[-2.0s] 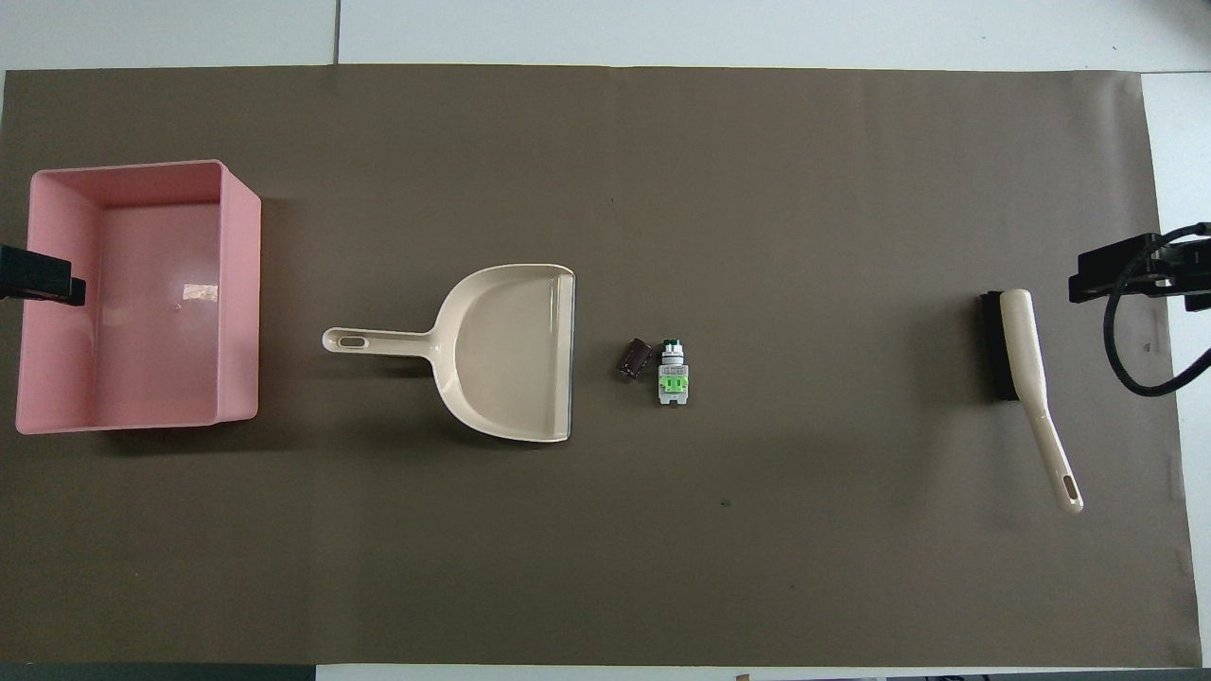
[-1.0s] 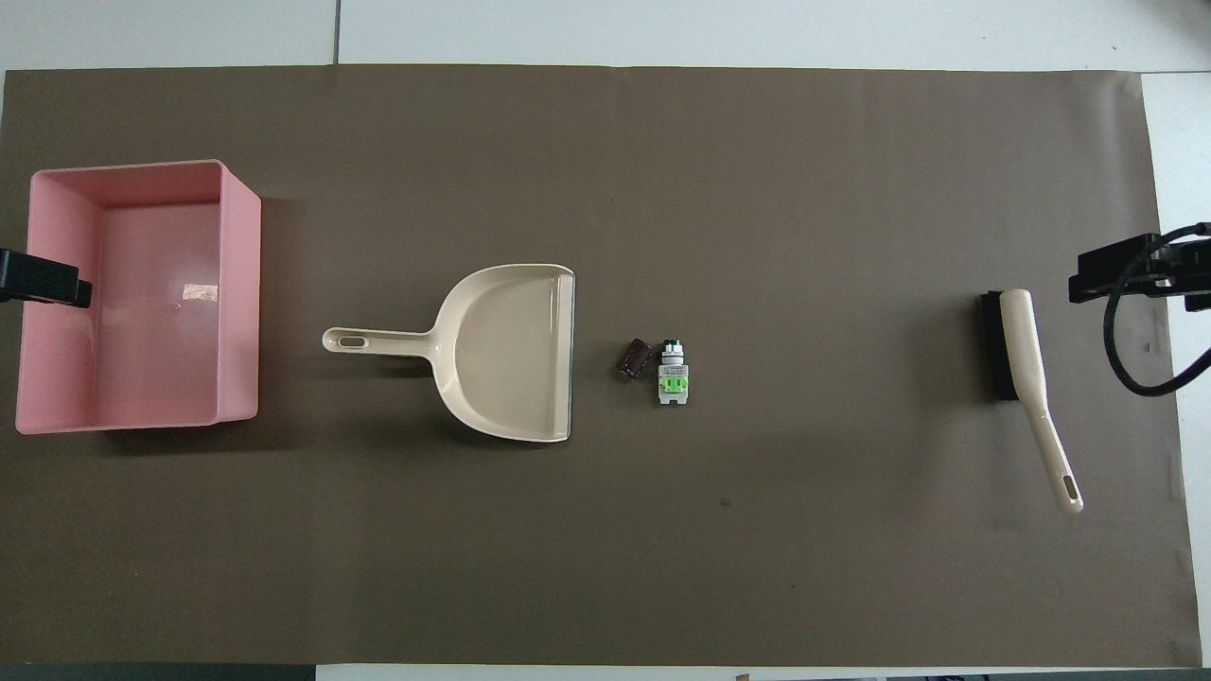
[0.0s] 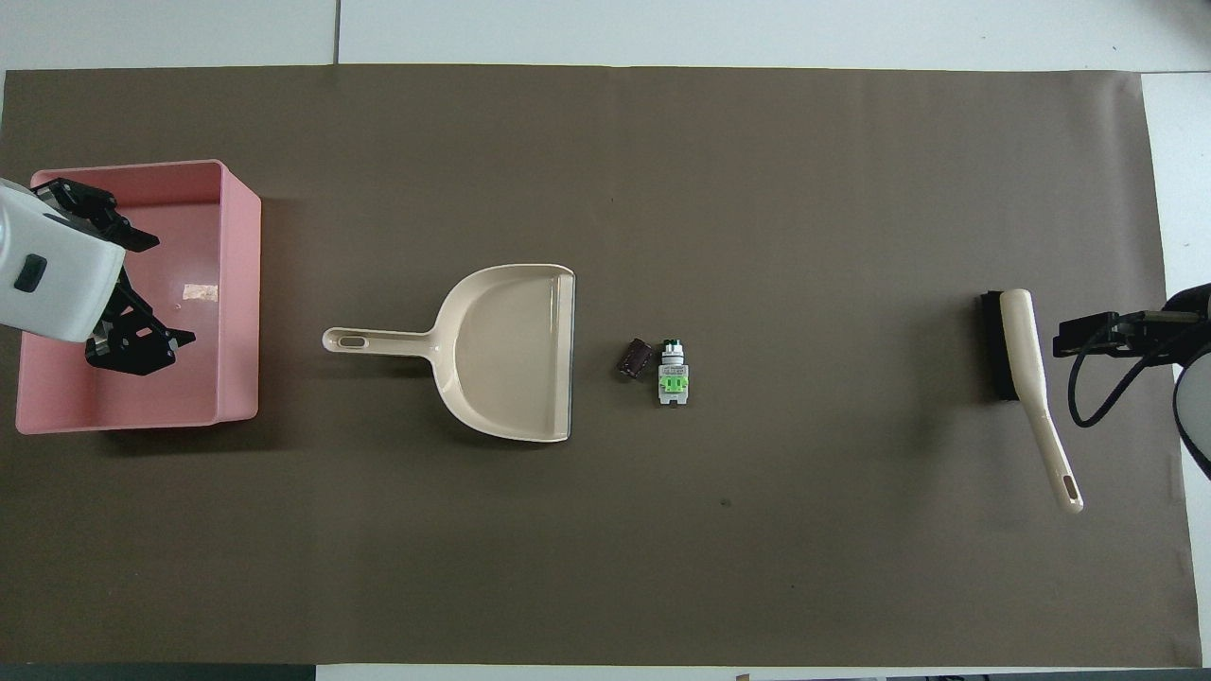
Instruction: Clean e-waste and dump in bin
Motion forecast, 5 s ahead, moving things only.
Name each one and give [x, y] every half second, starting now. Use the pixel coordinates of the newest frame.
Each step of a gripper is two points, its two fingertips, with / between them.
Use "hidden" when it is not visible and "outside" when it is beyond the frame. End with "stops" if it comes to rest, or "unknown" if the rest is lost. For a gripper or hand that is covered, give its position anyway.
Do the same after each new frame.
beige hand brush with black bristles: [1026, 384] [1026, 384] [1026, 384] [1026, 384] [1007, 369] [933, 345] [800, 349] [708, 396] [631, 412] [574, 415] [634, 382]
small dark capacitor: [634, 358] [634, 358] [634, 358] [634, 358] [634, 358] [634, 358] [634, 358] [625, 353] [569, 324] [538, 301] [534, 291]
grey switch with green and orange sides: [672, 375] [672, 375] [672, 375] [672, 375] [672, 375] [672, 375] [672, 375] [658, 379] [573, 405] [524, 406] [517, 392]
robot's left gripper: [175, 333]/[139, 244] [273, 362]/[260, 276] [370, 390]/[358, 316] [404, 381]/[391, 313] [420, 383]/[408, 321] [419, 352]/[414, 328] [414, 364]/[410, 339] [424, 363]/[421, 338] [433, 367]/[432, 342] [435, 369]/[434, 344] [446, 368]/[444, 344]
robot's right gripper: [1147, 353]/[1061, 345] [1106, 404]/[1033, 400] [1086, 427]/[1017, 422] [1065, 432]/[1018, 428] [1044, 429]/[1025, 428] [959, 383]/[938, 386] [822, 400]/[802, 403] [744, 440]/[725, 445] [679, 455]/[661, 461] [595, 469]/[576, 476] [631, 448]/[610, 453]

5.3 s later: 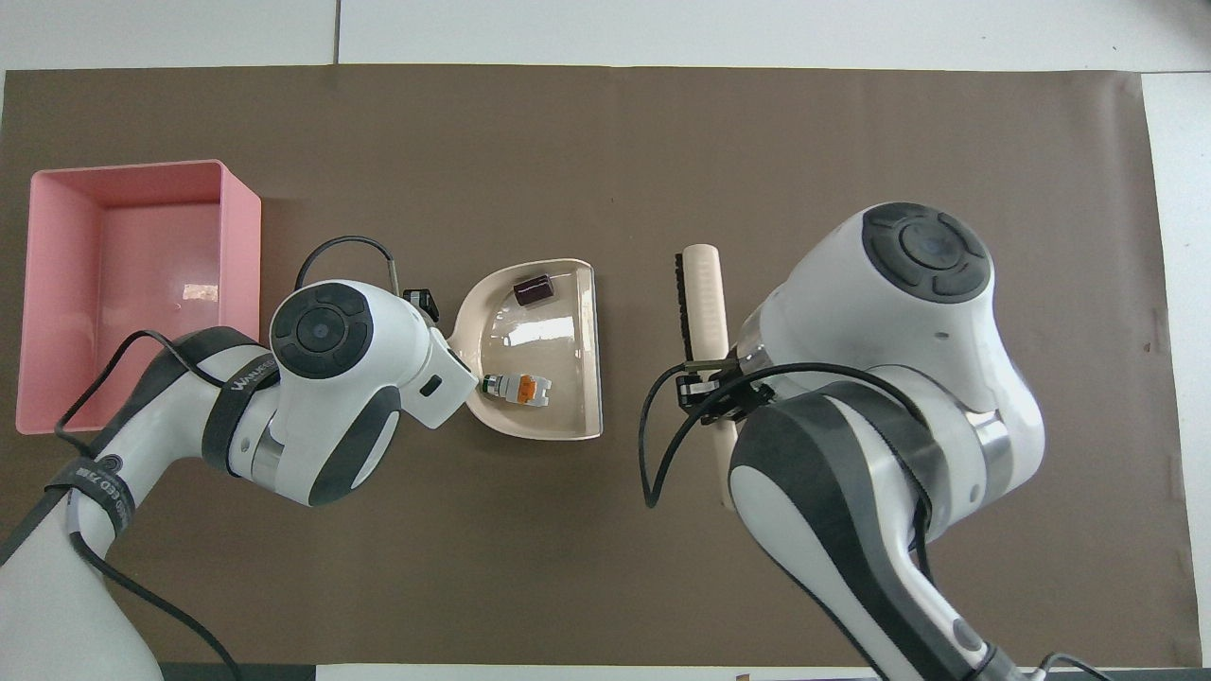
beige dustpan: [505, 350] [434, 327] [260, 285] [104, 266] [26, 284] [15, 302] [8, 316] [10, 322] [74, 330] [314, 370] [480, 386]
beige hand brush with black bristles: [708, 356] [893, 322] [987, 342] [1004, 362] [996, 380] stops
small dark capacitor: [534, 289] [463, 259] [291, 213] [130, 192] [54, 228] [124, 325] [184, 399] hidden hidden hidden hidden
grey switch with green and orange sides: [517, 390] [445, 369] [280, 333] [117, 317] [22, 331] [31, 340] [64, 337] [138, 306] hidden hidden [138, 306]
robot's left gripper: [435, 360]/[434, 336] [356, 340]/[355, 314] [160, 303]/[156, 275] outside outside outside outside outside outside [214, 370]/[219, 340] [419, 393]/[421, 367]
robot's right gripper: [728, 413]/[706, 414] [913, 375]/[891, 373] [1034, 388]/[1013, 388] [1019, 411]/[1000, 410] [1022, 423]/[995, 423] [1067, 389]/[995, 390] [1144, 308]/[1055, 305] outside/[1165, 322] outside/[1134, 309] [1206, 310]/[1095, 301] outside/[1110, 301]

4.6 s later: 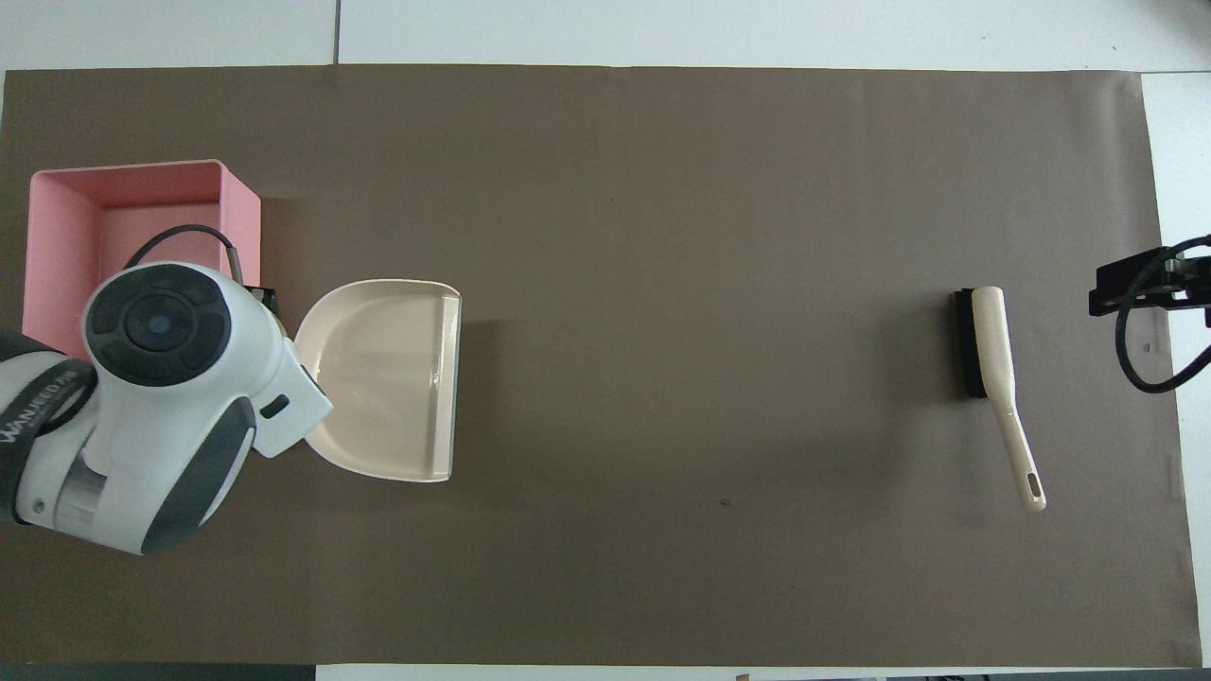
beige dustpan: [356, 376] [498, 388] [516, 390] stops
robot's left gripper: [263, 375]/[266, 346] [428, 392]/[429, 366] [446, 392]/[447, 367] [432, 413]/[420, 351] [334, 405]/[269, 359] [219, 301]/[130, 303] [94, 275]/outside [39, 309]/outside stops

